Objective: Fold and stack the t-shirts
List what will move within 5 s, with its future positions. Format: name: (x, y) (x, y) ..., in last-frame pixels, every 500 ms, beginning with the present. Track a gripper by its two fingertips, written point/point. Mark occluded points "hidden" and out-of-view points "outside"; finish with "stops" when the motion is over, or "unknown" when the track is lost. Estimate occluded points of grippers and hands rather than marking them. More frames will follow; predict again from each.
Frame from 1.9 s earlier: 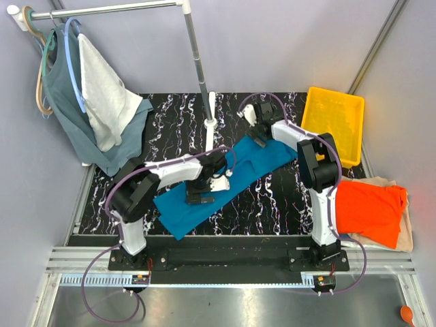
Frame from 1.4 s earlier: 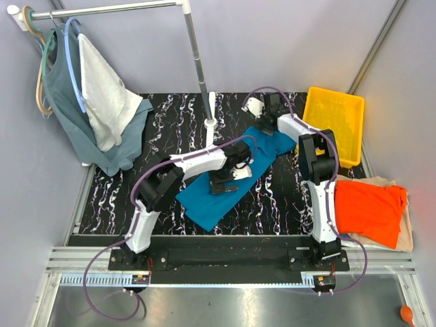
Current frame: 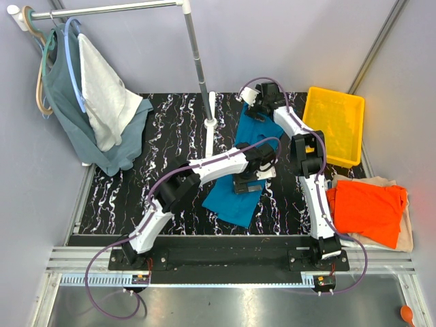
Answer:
left gripper: (262, 187)/(259, 168) (265, 179)/(262, 160) (258, 184)/(254, 165) (247, 195)/(244, 176) (239, 207)/(236, 187) (237, 217)/(234, 197) (233, 204)/(230, 184) (199, 168)/(185, 155) (190, 158)/(173, 147) stops
right gripper: (264, 121)/(272, 107) (265, 121)/(275, 107) (271, 127)/(282, 114) (279, 137)/(291, 123) (282, 142)/(294, 129) (283, 150)/(295, 137) (279, 171)/(292, 157) (261, 207)/(272, 190) (242, 227)/(249, 209) (234, 228)/(238, 215) (231, 222)/(233, 219)

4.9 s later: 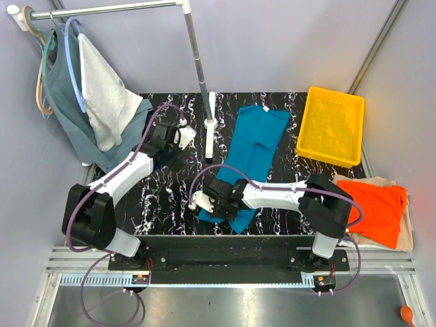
blue t-shirt: (246, 168) (245, 171) (250, 159) (252, 155) (253, 153) stops
right gripper: (232, 221)/(233, 217) (232, 220)/(233, 218) (240, 192)/(241, 189) (251, 171)/(252, 168) (254, 164)/(255, 161) (253, 158)/(254, 156) (251, 157)/(253, 154) (252, 157)/(255, 153) (258, 153)/(263, 147) (261, 154)/(270, 143) (258, 165)/(269, 150)

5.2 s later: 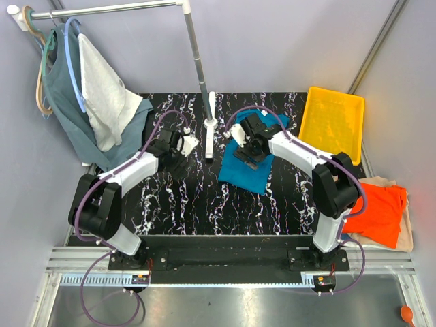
left gripper: (192, 165)/(176, 154) (191, 167)/(175, 156) (191, 167)/(175, 156) (192, 169)/(175, 158) (203, 168)/(189, 156) (224, 167)/(212, 154) (231, 167)/(222, 156) (231, 163)/(226, 158) (230, 162)/(227, 159) (230, 161)/(228, 159) (226, 164)/(224, 162)
right gripper: (256, 168)/(267, 154) (255, 170)/(266, 155) (260, 166)/(270, 151) (267, 161)/(278, 146) (272, 165)/(283, 151) (272, 181)/(284, 166) (271, 192)/(283, 177) (270, 195)/(280, 180) (265, 199)/(273, 185) (263, 194)/(266, 189) (262, 193)/(263, 190)

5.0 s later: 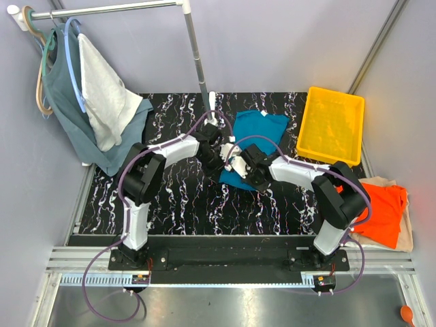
blue t-shirt: (253, 151) (250, 168) (253, 179) (255, 172) (258, 170) (261, 168) (263, 165) (264, 163) stops
left gripper: (226, 163)/(224, 161) (217, 180)/(215, 178) (217, 187)/(214, 185) (224, 169)/(222, 167) (232, 158)/(230, 156) (241, 147)/(239, 145) (249, 140)/(247, 138) (255, 138)/(253, 135) (258, 137)/(251, 129) (254, 136)/(244, 121) (253, 134)/(243, 119)
right gripper: (262, 192)/(264, 189) (253, 213)/(254, 210) (250, 224)/(251, 221) (259, 215)/(260, 212) (270, 195)/(271, 192) (280, 176)/(282, 173) (288, 164)/(290, 161) (290, 162)/(292, 159) (290, 161)/(296, 156) (287, 160)/(300, 152) (283, 163)/(300, 155)

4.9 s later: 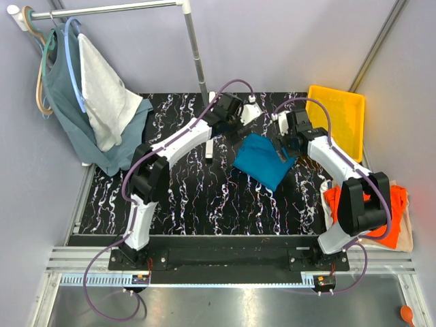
blue t-shirt: (264, 161) (264, 163) (264, 164) (263, 165) (262, 165) (261, 165) (259, 165) (257, 167) (261, 171) (294, 180) (326, 191)
left gripper: (251, 131)/(240, 115) (261, 148)/(252, 132) (262, 155)/(254, 139) (262, 160)/(253, 143) (260, 163)/(252, 147) (260, 167)/(253, 150) (260, 169)/(253, 151) (260, 169)/(253, 152) (259, 165)/(252, 147) (255, 151)/(248, 133) (249, 149)/(243, 131)
right gripper: (284, 161)/(300, 153) (282, 167)/(300, 161) (286, 163)/(303, 161) (284, 162)/(301, 163) (280, 159)/(297, 162) (275, 155)/(291, 159) (273, 156)/(286, 159) (271, 160)/(277, 160) (277, 164)/(279, 165) (303, 169)/(305, 169) (328, 180)/(331, 179)

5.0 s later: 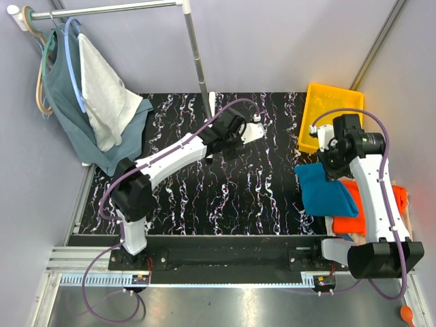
blue t-shirt: (325, 191) (348, 197) (355, 201) (361, 200) (368, 202) (371, 202) stops
left gripper: (249, 149)/(243, 131) (249, 149)/(243, 131) (248, 152)/(242, 134) (247, 155)/(241, 137) (245, 158)/(239, 140) (245, 159)/(239, 141) (245, 159)/(239, 142) (238, 143)/(227, 127) (194, 135)/(175, 127) (173, 155)/(153, 151) (168, 168)/(148, 166)
right gripper: (328, 180)/(330, 179) (351, 187)/(354, 187) (367, 189)/(370, 188) (377, 186)/(379, 186) (388, 186)/(391, 185) (392, 190)/(401, 188) (395, 195)/(413, 192) (375, 168)/(398, 168) (330, 150)/(353, 150) (308, 152)/(328, 154) (302, 157)/(322, 160)

